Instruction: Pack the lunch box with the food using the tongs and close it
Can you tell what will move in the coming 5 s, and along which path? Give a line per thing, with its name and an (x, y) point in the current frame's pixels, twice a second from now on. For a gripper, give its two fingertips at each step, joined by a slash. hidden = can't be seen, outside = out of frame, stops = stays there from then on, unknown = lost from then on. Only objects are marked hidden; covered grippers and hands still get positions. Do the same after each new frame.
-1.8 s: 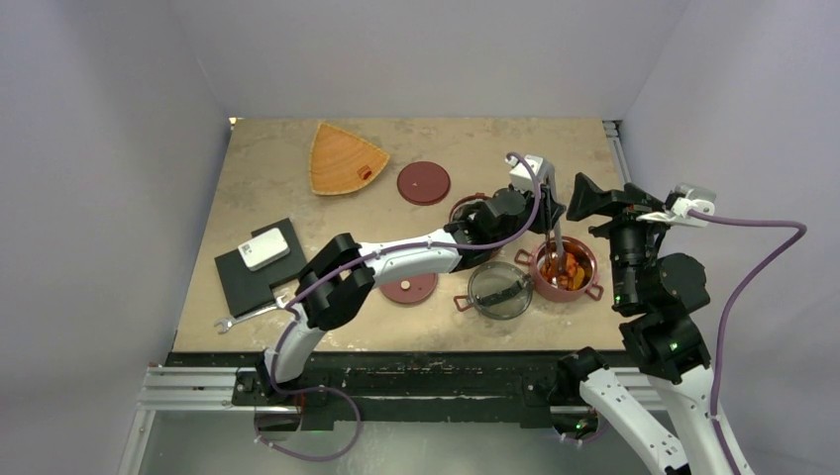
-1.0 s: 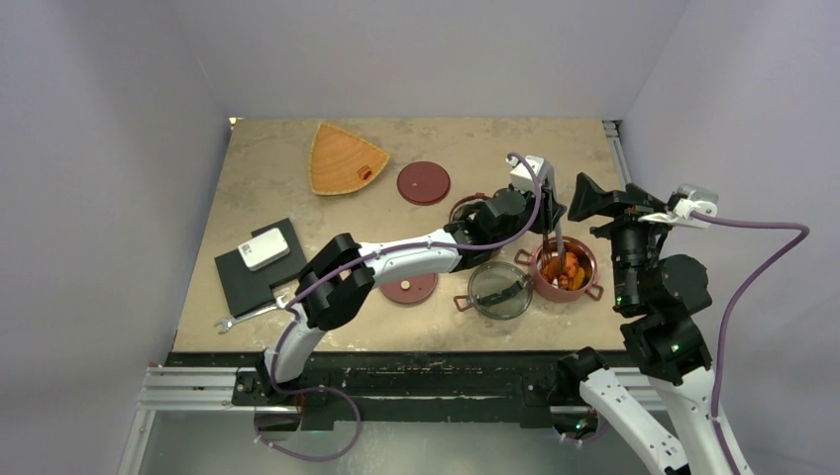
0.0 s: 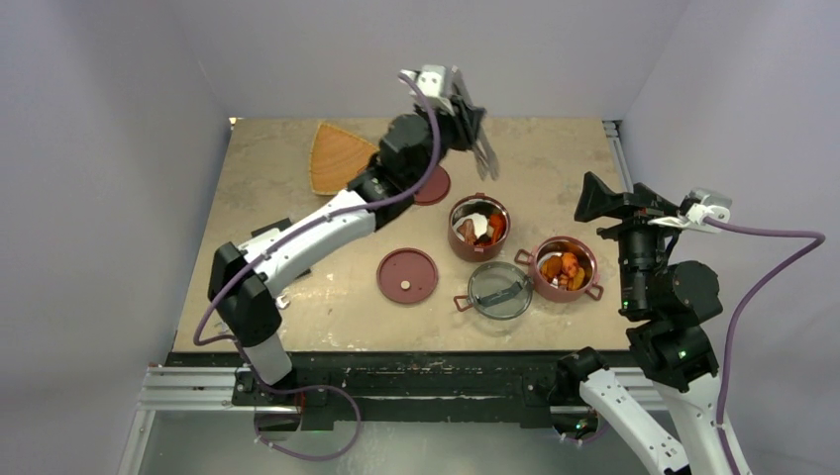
metal tongs: (476, 130) (371, 119) (360, 132) (354, 140) (354, 142) (351, 143) (348, 144) (362, 147) (398, 155) (450, 179) (505, 209)
small orange-brown food piece: hidden (365, 172) (365, 172) (365, 172) (365, 172) (364, 172) (363, 172) (377, 177) (416, 190) (466, 217) (511, 245)
robot's left gripper: (473, 107)/(484, 109) (361, 99)/(373, 98) (335, 113)/(347, 110) (335, 117)/(347, 113) (335, 123)/(347, 119) (332, 125)/(344, 121) (331, 125)/(341, 121) (329, 127)/(338, 124) (333, 121)/(342, 119) (450, 160)/(460, 162) (534, 203)/(543, 208)

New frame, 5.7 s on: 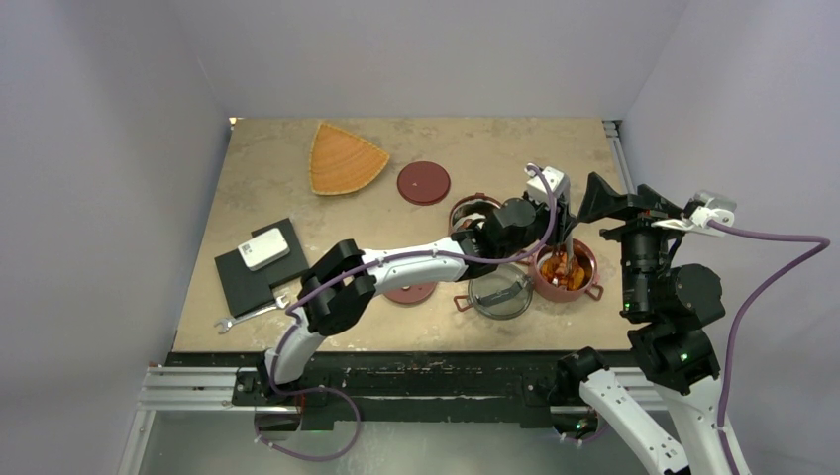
metal tongs: (564, 232) (561, 226) (520, 209) (408, 200) (346, 244) (332, 266) (329, 272) (327, 266) stops
robot's left gripper: (568, 212)/(579, 218) (568, 211)/(579, 218) (544, 185)/(555, 191) (401, 174)/(414, 177) (341, 227)/(352, 229) (334, 248)/(344, 248) (334, 254)/(346, 255) (318, 248)/(349, 250) (301, 199)/(340, 201) (304, 177)/(343, 178) (302, 173)/(341, 173)
robot's right gripper: (593, 170)/(640, 181) (594, 170)/(640, 181) (598, 168)/(645, 179) (596, 168)/(642, 178) (585, 170)/(630, 179) (583, 172)/(629, 181) (580, 173)/(626, 182) (564, 174)/(609, 181) (512, 190)/(545, 187) (439, 246)/(459, 242) (413, 270)/(433, 270)

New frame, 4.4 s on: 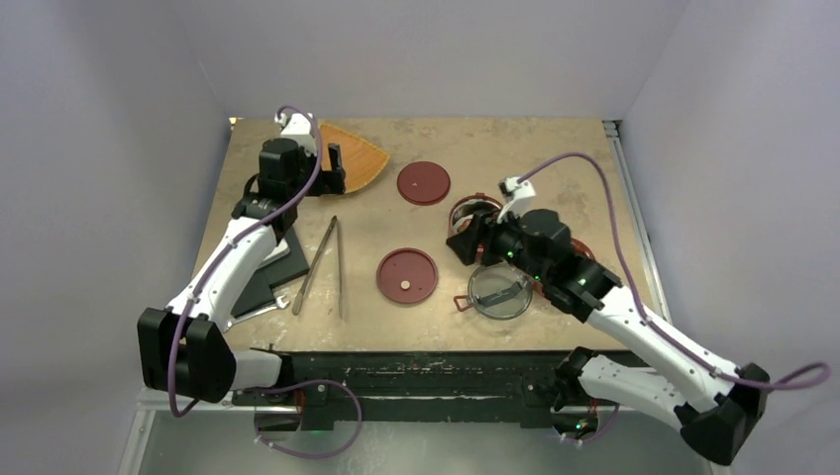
maroon lid with white valve: (407, 276) (407, 276) (407, 276) (407, 276) (406, 277) (405, 275) (404, 271) (403, 267) (426, 246) (457, 219) (477, 214)
robot's right gripper: (449, 238)/(471, 233) (413, 270)/(433, 270) (415, 283)/(434, 283) (418, 283)/(437, 284) (427, 280)/(442, 281) (428, 281)/(440, 282) (433, 281)/(435, 281) (436, 265)/(437, 265) (440, 238)/(441, 238) (493, 202)/(493, 201) (509, 210)/(509, 210)

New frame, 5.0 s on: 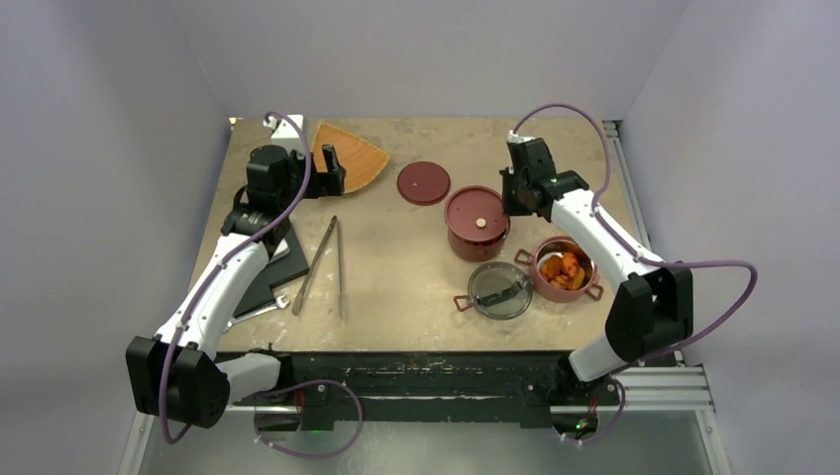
maroon lid with white valve: (476, 214) (478, 216) (480, 219) (480, 219) (480, 219) (480, 219) (479, 220) (444, 233) (441, 236) (442, 235) (412, 232)
round maroon lunch container without handles: (479, 227) (479, 227) (479, 227) (479, 227) (479, 227) (479, 227) (478, 227) (444, 241) (441, 243) (442, 241) (412, 239)
robot's left gripper: (304, 169)/(344, 170) (307, 169)/(345, 170) (307, 169)/(346, 171) (307, 169)/(346, 171) (309, 170)/(348, 171) (311, 171)/(349, 173) (320, 171)/(357, 174) (379, 203)/(407, 206) (406, 233)/(423, 235) (415, 228)/(427, 231) (388, 214)/(402, 217)
robot's right gripper: (508, 209)/(508, 209) (510, 214)/(511, 214) (511, 216)/(511, 216) (504, 215)/(518, 215) (495, 210)/(518, 210) (489, 220)/(513, 221) (485, 219)/(508, 219) (450, 233)/(472, 230) (448, 234)/(470, 232) (448, 237)/(470, 235) (419, 252)/(438, 251)

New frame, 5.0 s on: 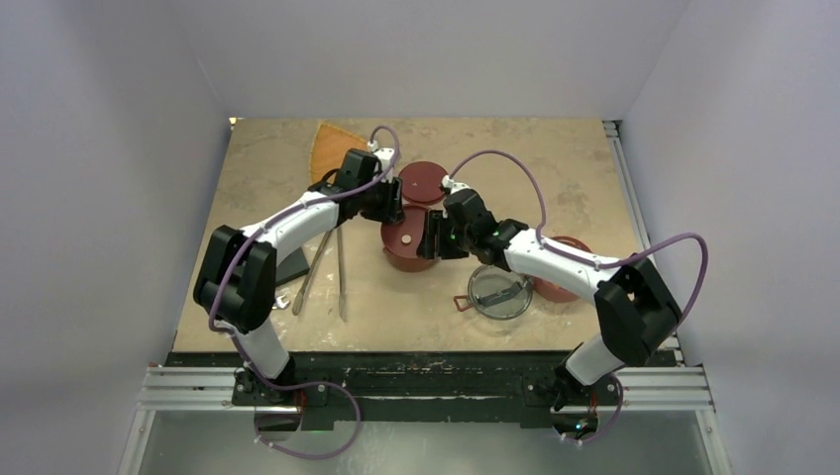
small orange-brown food piece: hidden hidden (558, 268) (558, 268) (558, 268) (560, 268) (562, 258) (524, 237) hidden hidden hidden
maroon lunch container with side handles: (563, 269) (563, 269) (563, 269) (563, 269) (563, 269) (566, 269) (567, 256) (525, 231) (496, 214) (448, 204) (416, 219)
robot's left gripper: (388, 213)/(402, 216) (366, 210)/(391, 215) (354, 198)/(384, 202) (355, 199)/(385, 201) (355, 198)/(385, 200) (356, 198)/(385, 200) (356, 197)/(385, 199) (355, 197)/(385, 199) (352, 196)/(381, 198) (326, 184)/(358, 182) (313, 181)/(344, 178)
robot's right gripper: (418, 252)/(438, 251) (415, 238)/(442, 237) (490, 211)/(522, 220) (535, 225)/(557, 240) (545, 235)/(563, 252) (550, 239)/(555, 243) (548, 235)/(549, 235) (505, 217)/(506, 217) (478, 206)/(479, 206) (425, 198)/(426, 198) (391, 216)/(392, 216)

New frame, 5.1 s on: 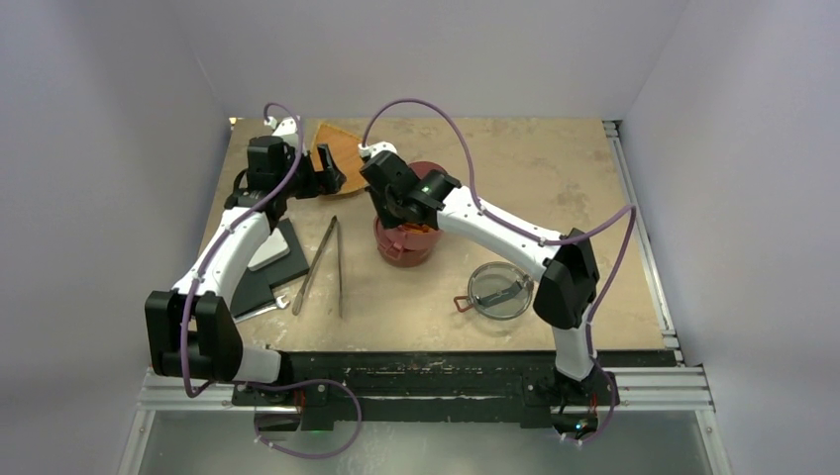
robot's left gripper: (312, 181)/(344, 177) (313, 181)/(344, 177) (313, 181)/(345, 177) (314, 181)/(345, 177) (316, 181)/(347, 178) (326, 178)/(355, 176) (334, 177)/(362, 177) stops
robot's right gripper: (387, 217)/(388, 216) (381, 218)/(382, 218) (375, 221)/(375, 221) (369, 219)/(370, 218) (359, 223)/(378, 217) (374, 199)/(401, 191) (417, 193)/(442, 188) (420, 203)/(438, 198) (430, 205)/(433, 204) stops

